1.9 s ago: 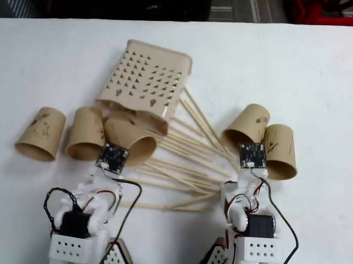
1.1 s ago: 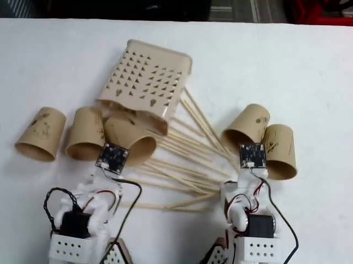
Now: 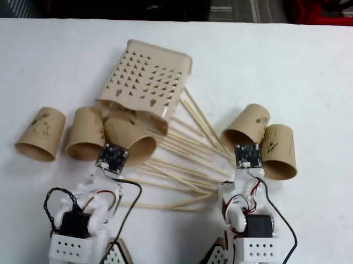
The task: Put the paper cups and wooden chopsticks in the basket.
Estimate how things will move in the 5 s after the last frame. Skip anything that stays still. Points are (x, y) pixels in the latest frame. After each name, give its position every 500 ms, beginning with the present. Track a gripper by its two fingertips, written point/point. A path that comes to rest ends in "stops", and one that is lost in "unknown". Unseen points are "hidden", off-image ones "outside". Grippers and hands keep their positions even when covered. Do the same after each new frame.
beige plastic basket: (146, 87) (146, 87) (146, 87) (145, 87) (138, 89) (131, 90) (136, 95) (144, 97) (144, 88) (139, 74) (138, 71)
brown paper cup: (87, 134) (87, 134) (88, 134) (88, 134) (87, 145) (86, 157) (87, 162) stops
brown paper cup: (130, 140) (130, 140) (130, 140) (130, 140) (130, 150) (130, 160) (130, 170) (126, 174) stops
left gripper: (105, 169)/(111, 172) (88, 167)/(95, 168) (72, 165)/(79, 165) stops
right gripper: (239, 168)/(247, 168) (234, 147)/(249, 142) (229, 127)/(252, 117) (164, 130)/(188, 110) (161, 121)/(178, 108) (158, 113)/(168, 106) (162, 90)/(169, 86) (173, 74)/(180, 70) (178, 66)/(185, 63) (176, 56)/(184, 54) (183, 55)/(198, 49)

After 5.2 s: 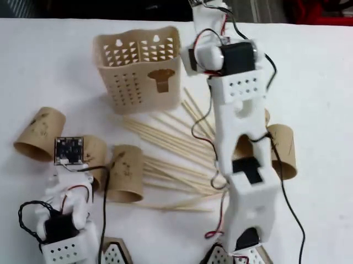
brown paper cup: (88, 162) (88, 162) (88, 162) (88, 162) (88, 162) (88, 162) (88, 162) (88, 162) (86, 161) (80, 162) (78, 167)
brown paper cup: (246, 130) (246, 130) (245, 130) (244, 130) (232, 107) (212, 69) (182, 35) (155, 25) (156, 39) (159, 48) (159, 48)
left gripper: (72, 165)/(79, 165) (72, 165)/(79, 165) (72, 165)/(79, 165) (72, 165)/(79, 165) (72, 165)/(79, 165) (72, 165)/(79, 165) (72, 165)/(79, 165) (72, 165)/(79, 165) (66, 163)/(75, 163) (54, 156)/(70, 158) (46, 148)/(72, 152)
right gripper: (187, 55)/(205, 48) (214, 94)/(231, 80) (226, 110)/(240, 98) (238, 126)/(249, 117) (235, 108)/(245, 100) (223, 67)/(233, 60) (199, 31)/(208, 25) (173, 20)/(181, 16) (173, 32)/(187, 28) (195, 44)/(218, 38) (225, 71)/(250, 66)

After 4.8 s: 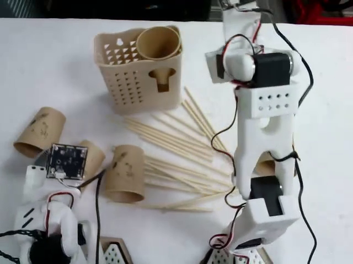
brown paper cup: (40, 135) (40, 135) (40, 135) (40, 135) (47, 130) (51, 129) (45, 94) (39, 58) (33, 23) (72, 22) (112, 21)
left gripper: (49, 148)/(73, 153) (42, 148)/(71, 150) (34, 150)/(70, 148) (36, 150)/(65, 143) (50, 144)/(64, 140) (57, 142)/(64, 140) (48, 110)/(56, 109) (39, 78)/(48, 79) (30, 47)/(40, 48) (72, 43)/(80, 46) (113, 39)/(120, 43)
right gripper: (222, 58)/(247, 53) (229, 91)/(254, 85) (228, 104)/(252, 99) (228, 104)/(252, 99) (238, 113)/(263, 104) (255, 135)/(278, 124) (254, 141)/(276, 131) (252, 148)/(274, 137) (250, 154)/(272, 144) (257, 154)/(280, 147) (264, 154)/(287, 150)

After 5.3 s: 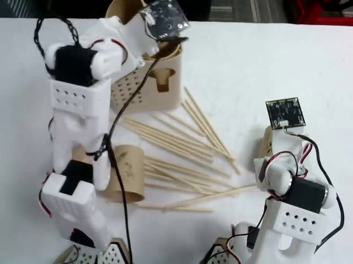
brown paper cup: (135, 20) (147, 31) (153, 33) (157, 36) (157, 40) (158, 44) stops
brown paper cup: (276, 152) (276, 152) (276, 152) (276, 152) (276, 152) (276, 152) (276, 151) (276, 150) (271, 148) (264, 126) (239, 91)
left gripper: (138, 36)/(145, 42) (146, 39)/(152, 44) (148, 32)/(157, 37) (146, 29)/(159, 36) (141, 31)/(157, 40) (135, 33)/(156, 45) (97, 39)/(121, 47) (67, 52)/(94, 57) (42, 87)/(73, 92) (39, 116)/(66, 117) (45, 136)/(68, 134)
right gripper: (268, 154)/(291, 152) (268, 154)/(291, 152) (268, 154)/(291, 152) (269, 156)/(291, 151) (270, 160)/(292, 149) (271, 164)/(292, 147) (274, 165)/(290, 151) (275, 163)/(286, 153) (273, 153)/(283, 147) (272, 128)/(281, 124) (256, 89)/(265, 84)

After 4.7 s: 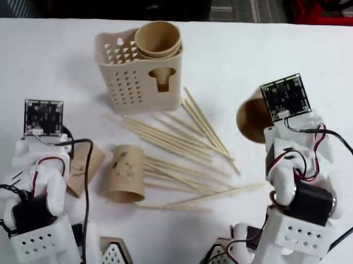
brown paper cup: (261, 116) (223, 75) (179, 51) (154, 38) (159, 35) (159, 34) (158, 39) stops
left gripper: (40, 127)/(64, 125) (49, 143)/(70, 140) (51, 147)/(72, 143) (51, 147)/(72, 144) (51, 147)/(72, 144) (51, 147)/(72, 144) (51, 147)/(72, 144) (51, 147)/(72, 144) (51, 147)/(72, 144) (42, 151)/(67, 144) (36, 153)/(64, 144)
right gripper: (271, 117)/(280, 113) (246, 71)/(254, 65) (201, 43)/(210, 38) (171, 29)/(180, 24) (167, 27)/(177, 22) (154, 21)/(163, 17) (147, 28)/(158, 22) (148, 27)/(164, 23) (142, 56)/(160, 46) (134, 135)/(151, 117) (134, 190)/(147, 168)

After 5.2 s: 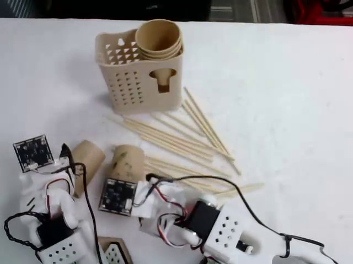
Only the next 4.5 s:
brown paper cup: (77, 168) (77, 168) (77, 168) (77, 168) (77, 168) (77, 168) (83, 166) (93, 165) (94, 163) (93, 162)
brown paper cup: (126, 174) (126, 171) (127, 165) (130, 160) (137, 156) (140, 155) (141, 154) (143, 154) stops
left gripper: (36, 153)/(64, 144) (33, 151)/(62, 142) (27, 145)/(58, 136) (17, 138)/(49, 133) (23, 131)/(52, 135) (43, 150)/(63, 162) (63, 163)/(76, 176) (80, 165)/(90, 173) (82, 163)/(90, 168) (79, 161)/(87, 164)
right gripper: (136, 198)/(147, 176) (135, 191)/(142, 173) (136, 181)/(144, 166) (137, 177)/(145, 165) (144, 171)/(152, 161) (146, 169)/(154, 160) (150, 169)/(158, 158) (154, 168)/(163, 155) (153, 167)/(164, 152) (149, 164)/(166, 145)

